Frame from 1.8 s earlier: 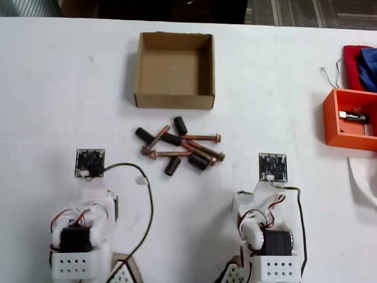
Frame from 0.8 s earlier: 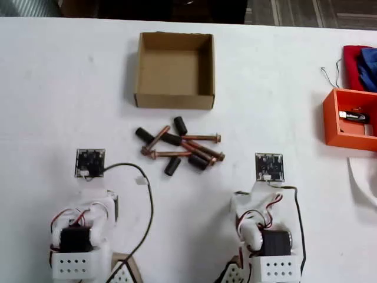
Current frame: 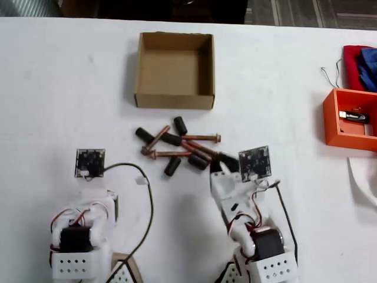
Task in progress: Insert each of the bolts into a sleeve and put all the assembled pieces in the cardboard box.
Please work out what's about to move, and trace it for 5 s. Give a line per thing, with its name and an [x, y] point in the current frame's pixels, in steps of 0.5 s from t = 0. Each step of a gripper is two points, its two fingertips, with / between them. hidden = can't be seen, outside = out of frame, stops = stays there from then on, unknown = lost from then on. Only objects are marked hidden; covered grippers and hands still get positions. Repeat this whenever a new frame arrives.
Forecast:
right gripper: [215, 156]/[220, 153] [257, 126]/[262, 125] [259, 132]/[267, 130] [206, 148]/[217, 142] [194, 158]/[207, 150] [193, 161]/[207, 151] [193, 163]/[207, 153] [192, 165]/[206, 154] [191, 166]/[205, 155] [193, 165]/[203, 156] [191, 162]/[201, 154]

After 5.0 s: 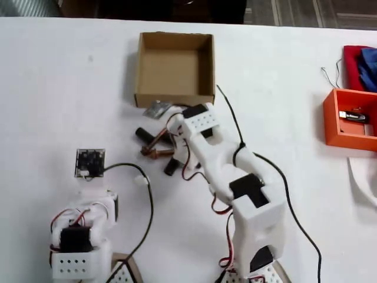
black sleeve: hidden hidden [242, 163] [248, 168] [254, 173] [304, 158] [280, 157] [276, 157] [276, 157] [272, 160] [267, 164]
copper bolt: [171, 153] [171, 153] [171, 153] [171, 153] [171, 153] [171, 153] [171, 153] [173, 153] [174, 151] [141, 149] [108, 149]
left gripper: [92, 200]/[98, 200] [92, 200]/[98, 200] [90, 194]/[96, 194] [78, 162]/[89, 163] [65, 130]/[82, 131] [138, 150]/[148, 165] [152, 146]/[160, 160] [159, 147]/[165, 160] [160, 146]/[164, 156] [125, 146]/[129, 154] [90, 147]/[94, 155]
right gripper: [191, 162]/[201, 154] [217, 165]/[226, 158] [239, 168]/[248, 162] [245, 172]/[255, 166] [251, 176]/[261, 170] [297, 160]/[310, 160] [274, 159]/[286, 158] [270, 159]/[282, 157] [270, 159]/[282, 157] [266, 162]/[277, 160] [262, 165]/[273, 163]

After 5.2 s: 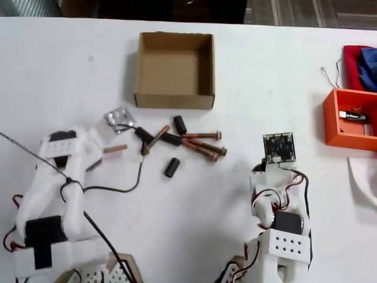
copper bolt: [106, 150] [105, 143] [105, 142] [104, 140] [104, 140] [104, 140] [104, 140] [104, 141] [103, 146] [102, 150] [103, 155]
left gripper: [90, 149]/[94, 157] [89, 142]/[94, 152] [88, 139]/[96, 152] [90, 138]/[102, 144] [92, 143]/[107, 135] [90, 147]/[102, 135] [91, 147]/[100, 136] [92, 146]/[100, 138] [93, 147]/[101, 140] [94, 147]/[101, 143] [96, 149]/[104, 148]

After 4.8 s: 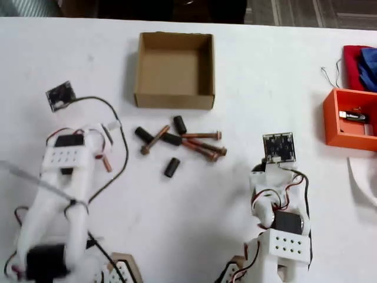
black sleeve: [266, 163] [266, 163] [266, 163] [266, 163] [267, 161] [265, 152] [241, 131] [228, 120] [212, 112] [201, 114] [198, 114]
copper bolt: [102, 153] [104, 158] [107, 164] [109, 169] [109, 163] [103, 132] [108, 111] [151, 83] [187, 61] [189, 64] [191, 69]
left gripper: [94, 147]/[102, 144] [98, 152]/[108, 153] [102, 156]/[114, 161] [106, 161]/[120, 169] [108, 155]/[116, 158] [101, 123]/[111, 125] [103, 109]/[112, 110] [145, 80]/[156, 83] [181, 57]/[193, 62] [183, 61]/[196, 67] [185, 66]/[197, 72]
right gripper: [260, 165]/[272, 162] [260, 165]/[272, 162] [260, 165]/[272, 162] [260, 165]/[272, 162] [261, 163]/[272, 161] [259, 153]/[271, 151] [234, 131]/[247, 128] [220, 119]/[235, 116] [204, 111]/[220, 107] [193, 114]/[208, 109] [191, 114]/[205, 108]

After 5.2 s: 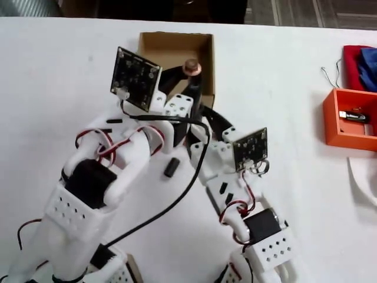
black sleeve: [199, 114] hidden hidden [186, 117] [190, 114] [190, 114] [191, 114] hidden hidden hidden hidden
copper bolt: [191, 71] [192, 73] [187, 77] [177, 72] [174, 77] [174, 76] [178, 78] [188, 81] [188, 97] [193, 110] [189, 107]
left gripper: [186, 68]/[197, 74] [186, 70]/[198, 76] [181, 74]/[194, 78] [171, 70]/[183, 74] [168, 75]/[181, 79] [168, 74]/[181, 78] [173, 76]/[186, 80] [183, 80]/[194, 84] [183, 95]/[194, 101] [187, 107]/[198, 114] [183, 104]/[193, 111]
right gripper: [191, 114]/[205, 108] [181, 119]/[194, 111] [180, 119]/[193, 111] [180, 119]/[193, 111] [183, 114]/[197, 108] stops

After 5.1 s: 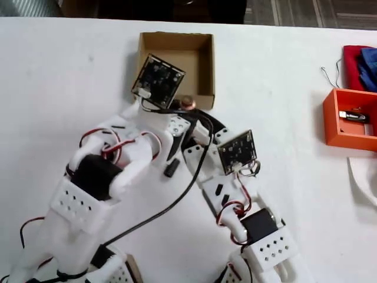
left gripper: [182, 103]/[192, 110] [182, 103]/[192, 109] [174, 103]/[193, 110] [155, 68]/[173, 76] [121, 109]/[137, 114] [86, 150]/[101, 153] [66, 174]/[80, 176] stops
right gripper: [181, 116]/[195, 110] [181, 116]/[196, 110] [182, 116]/[196, 110] [181, 117]/[196, 110] [185, 95]/[198, 90] [189, 74]/[201, 70] [191, 63]/[202, 61] [192, 70]/[202, 68] [192, 77]/[202, 75] [191, 79]/[202, 77] [190, 82]/[203, 78]

